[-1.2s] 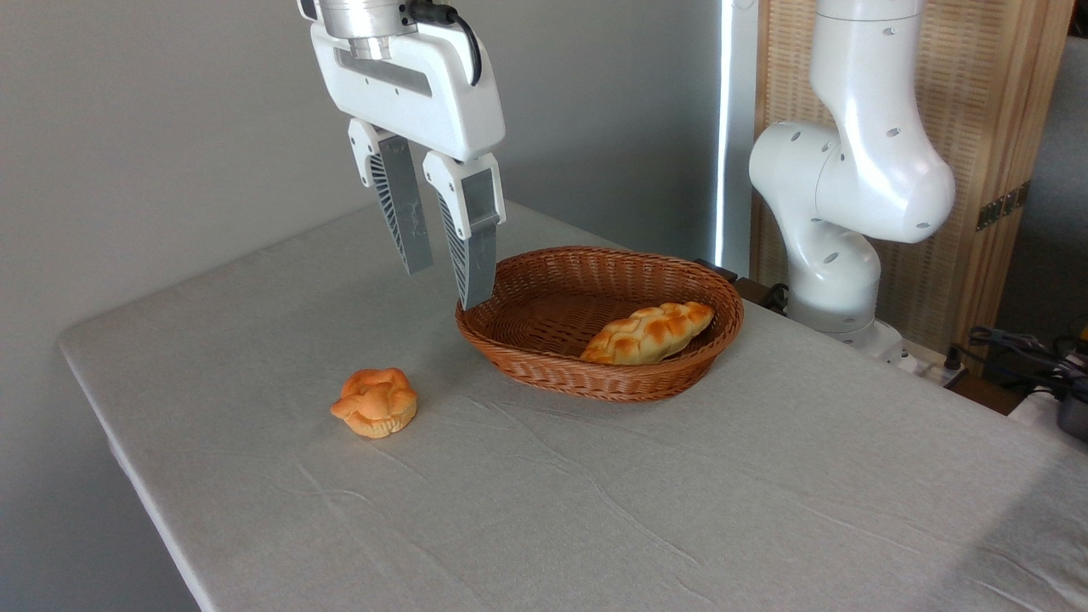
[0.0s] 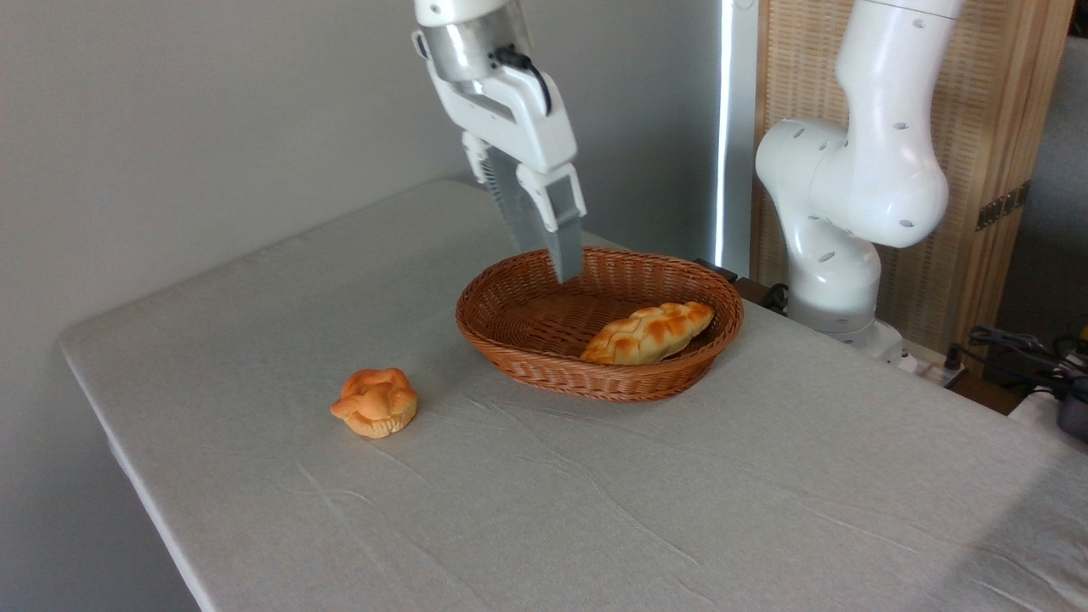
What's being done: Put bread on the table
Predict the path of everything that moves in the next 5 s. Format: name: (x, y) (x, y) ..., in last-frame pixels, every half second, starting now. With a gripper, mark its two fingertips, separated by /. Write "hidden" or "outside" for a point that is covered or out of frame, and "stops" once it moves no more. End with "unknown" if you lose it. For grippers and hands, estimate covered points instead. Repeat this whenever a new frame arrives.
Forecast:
braided bread loaf: (646, 337) (646, 337) (646, 337) (645, 338) (644, 338) (643, 338) (643, 338) (605, 327) (567, 315) (504, 351) (462, 423)
robot gripper: (529, 253)/(569, 279) (582, 274)/(619, 307) (604, 309)/(641, 343) (615, 318)/(652, 355) (620, 323)/(654, 357) (623, 328)/(652, 357) (626, 333)/(651, 357) (590, 319)/(615, 344) (554, 304)/(579, 331) (493, 338)/(518, 368) (452, 392)/(481, 431)

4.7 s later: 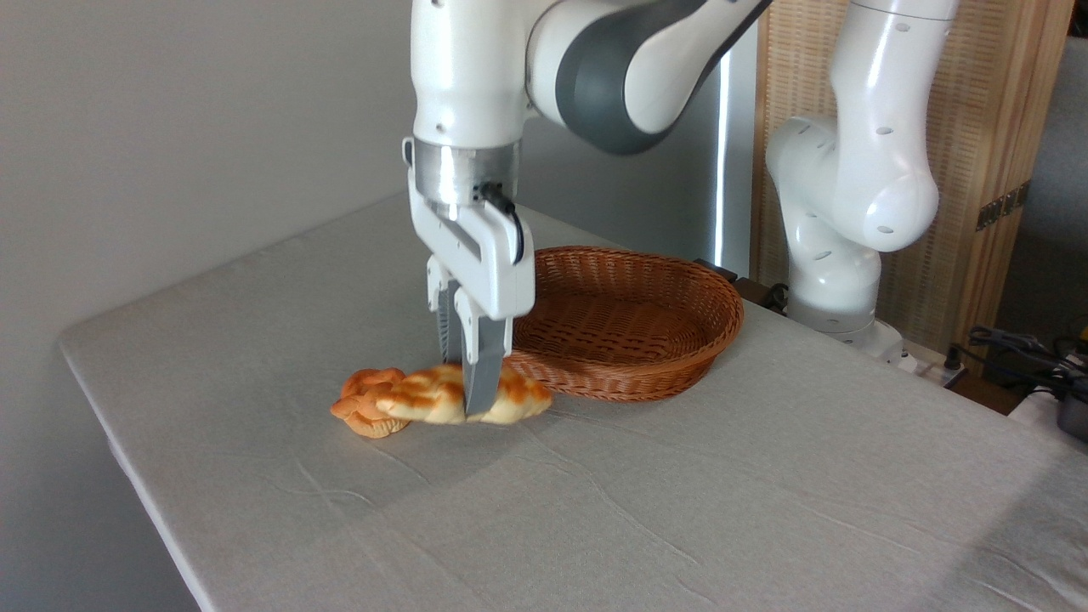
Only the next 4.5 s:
braided bread loaf: (464, 394) (461, 442) (451, 466) stops
robot gripper: (454, 381)/(478, 413) (451, 400)/(483, 444) (452, 401)/(486, 445) (447, 325)/(496, 369) (401, 306)/(457, 348) (408, 288)/(471, 328) (411, 282)/(475, 322) (410, 286)/(473, 325) (416, 292)/(479, 330) (419, 294)/(482, 331)

